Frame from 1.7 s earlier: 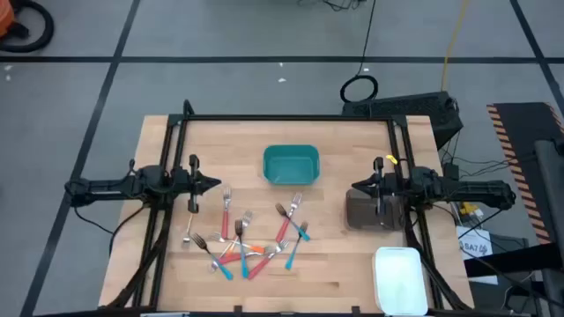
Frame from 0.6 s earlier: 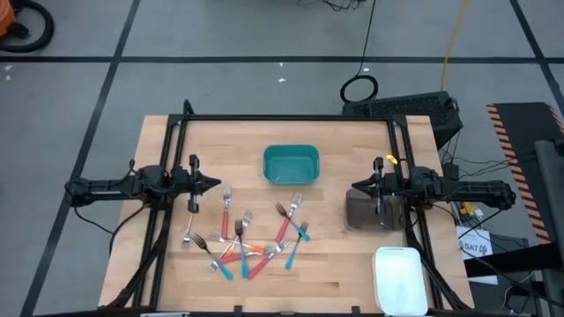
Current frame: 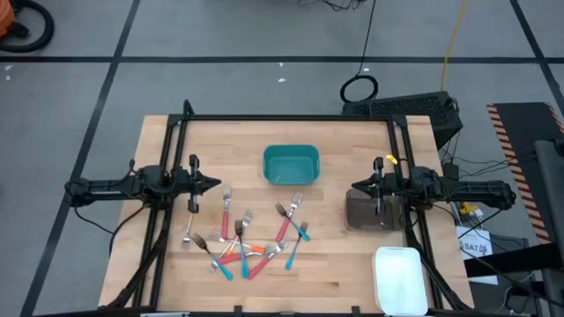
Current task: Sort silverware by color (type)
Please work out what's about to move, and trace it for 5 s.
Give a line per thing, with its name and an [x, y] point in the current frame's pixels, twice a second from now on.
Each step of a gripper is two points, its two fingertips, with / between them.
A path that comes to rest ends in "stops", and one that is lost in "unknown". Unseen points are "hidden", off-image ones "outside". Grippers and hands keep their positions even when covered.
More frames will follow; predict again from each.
robot's right gripper: [350, 188]/[350, 187] [350, 188]/[350, 187] [350, 188]/[350, 187] [353, 189]/[353, 189] [341, 184]/[341, 184] [318, 184]/[318, 184] [304, 199]/[304, 198] [298, 211]/[298, 210] [289, 223]/[291, 217] stops

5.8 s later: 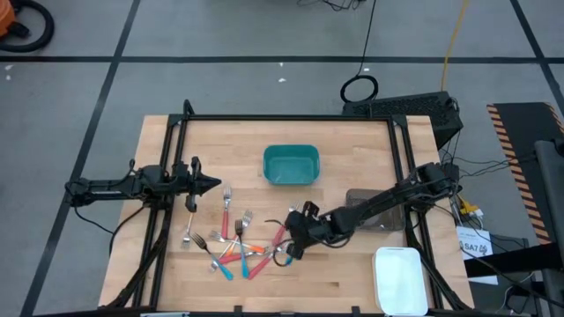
robot's left gripper: [221, 182]/[221, 182] [217, 193]/[217, 193] [215, 192]/[213, 199] [217, 194]/[213, 206] [253, 217]/[250, 230] [278, 217]/[278, 230] [280, 219]/[280, 231] [280, 221]/[280, 221] [281, 221]/[281, 221] [280, 223]/[280, 223] [277, 226]/[277, 227]

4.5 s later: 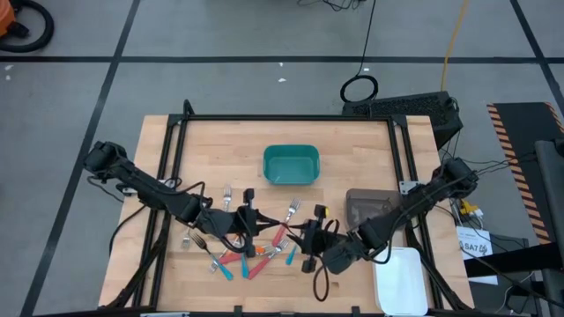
blue-handled fork: [289, 230] [287, 232] [291, 226] [292, 212] [293, 208] [294, 206] [296, 205] [298, 206] stops
robot's left gripper: [280, 223]/[280, 223] [277, 226]/[277, 227] [278, 215]/[278, 215] [279, 203]/[279, 203] [280, 199]/[280, 199] [280, 195]/[281, 195] [282, 195]/[282, 195] [284, 195]/[284, 196] [286, 196]/[286, 196] [288, 194]/[288, 194] [288, 200]/[288, 201]
robot's right gripper: [287, 232]/[289, 225] [290, 236]/[293, 225] [295, 244]/[298, 230] [287, 231]/[292, 219] [287, 213]/[292, 205] [287, 202]/[288, 201] [288, 208]/[288, 207] [301, 228]/[303, 218] [306, 222]/[311, 209] [309, 210]/[313, 202] [311, 210]/[312, 210]

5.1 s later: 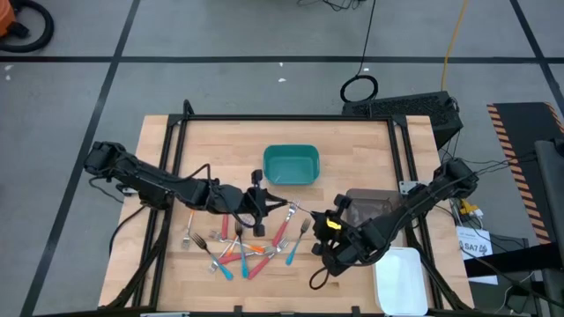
blue-handled fork: [301, 210] [306, 219] [337, 249] [378, 257] [401, 261] [402, 266] [397, 272] [395, 277] [393, 280] stops
robot's right gripper: [312, 211]/[312, 210] [318, 223]/[318, 223] [348, 259]/[348, 259] [398, 267]/[398, 267] [422, 267]/[422, 266] [422, 273]/[422, 273] [417, 270]/[417, 269] [412, 270]/[412, 270] [408, 269]/[408, 269] [405, 265]/[402, 261] [403, 268]/[397, 258]

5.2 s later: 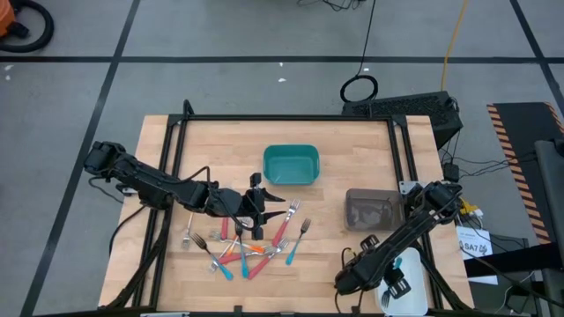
robot's left gripper: [286, 200]/[287, 211] [285, 201]/[285, 211] [281, 202]/[282, 212] [279, 205]/[280, 215] [279, 216]/[279, 226] [287, 224]/[287, 233] [296, 233]/[297, 242] [299, 234]/[301, 243] [301, 226]/[303, 235] [300, 228]/[302, 237] [298, 231]/[300, 239]
robot's right gripper: [399, 270]/[393, 261] [379, 268]/[374, 258] [353, 246]/[348, 237] [313, 244]/[311, 235] [314, 229]/[315, 220] [316, 225]/[317, 217] [318, 235]/[318, 229] [337, 246]/[337, 242] [339, 249]/[340, 246] stops

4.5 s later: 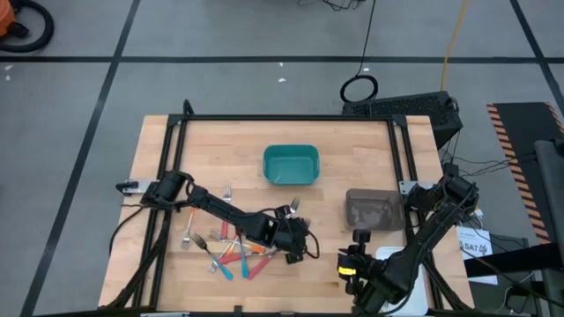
robot's left gripper: [300, 228]/[302, 237] [298, 231]/[300, 239] [299, 233]/[301, 241] [299, 237]/[300, 239] [300, 239]/[300, 239] [301, 244]/[301, 244] [305, 248]/[305, 248] [308, 251]/[308, 251] [307, 242]/[307, 242] stops
robot's right gripper: [339, 251]/[339, 248] [338, 252]/[339, 248] [339, 251]/[339, 247] [339, 251]/[339, 247] [339, 251]/[339, 247] [339, 251]/[339, 247] [340, 254]/[341, 250] [339, 253]/[340, 250] [334, 247]/[335, 243] [330, 240]/[332, 237] [323, 242]/[325, 239]

